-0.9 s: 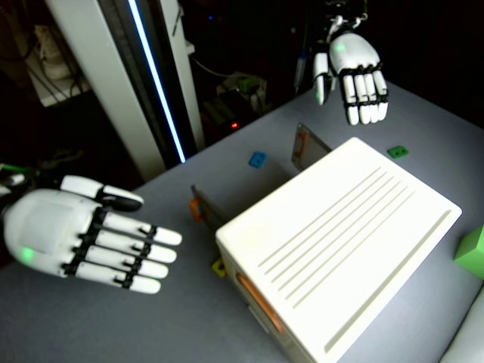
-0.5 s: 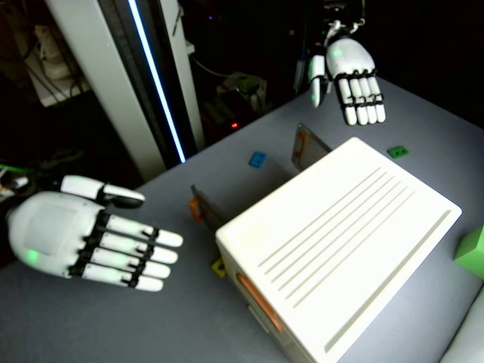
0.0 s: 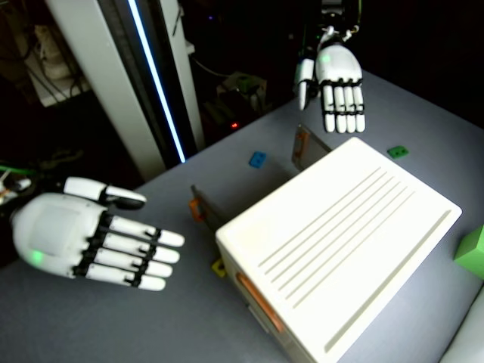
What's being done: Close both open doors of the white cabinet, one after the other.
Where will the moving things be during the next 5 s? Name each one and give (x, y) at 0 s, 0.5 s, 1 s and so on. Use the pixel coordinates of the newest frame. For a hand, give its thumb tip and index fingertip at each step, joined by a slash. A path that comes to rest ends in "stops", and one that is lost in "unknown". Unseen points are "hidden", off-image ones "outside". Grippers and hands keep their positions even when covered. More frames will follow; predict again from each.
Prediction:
translucent cabinet door with orange handle: (312, 154) (309, 157) (306, 159) (302, 166) (298, 175) hidden hidden hidden hidden hidden hidden
translucent cabinet door with orange handle: (209, 216) (209, 216) (209, 216) (209, 216) (209, 216) (209, 216) (209, 216) (216, 214) (231, 210) (246, 205) hidden
left robot hand: (144, 200)/(183, 241) (145, 201)/(183, 242) (145, 201)/(184, 241) (146, 202)/(184, 242) (145, 202)/(184, 242) (148, 199)/(186, 238) (157, 186)/(200, 220) (167, 176)/(214, 206) (179, 170)/(228, 196) (192, 165)/(242, 186) (206, 163)/(258, 180)
right robot hand: (302, 108)/(330, 131) (290, 116)/(313, 140) (286, 119)/(308, 143) (279, 123)/(299, 149) (274, 128)/(291, 156) (276, 128)/(294, 156) (289, 118)/(314, 143) (300, 111)/(330, 133) (307, 107)/(341, 126) (313, 103)/(351, 119) (315, 102)/(353, 118)

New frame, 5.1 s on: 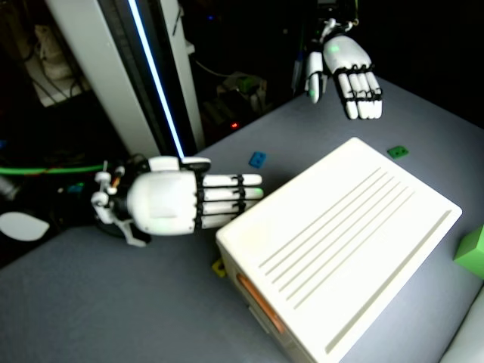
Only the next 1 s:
left robot hand: (209, 163)/(261, 179) (186, 153)/(238, 172) (160, 172)/(206, 209)

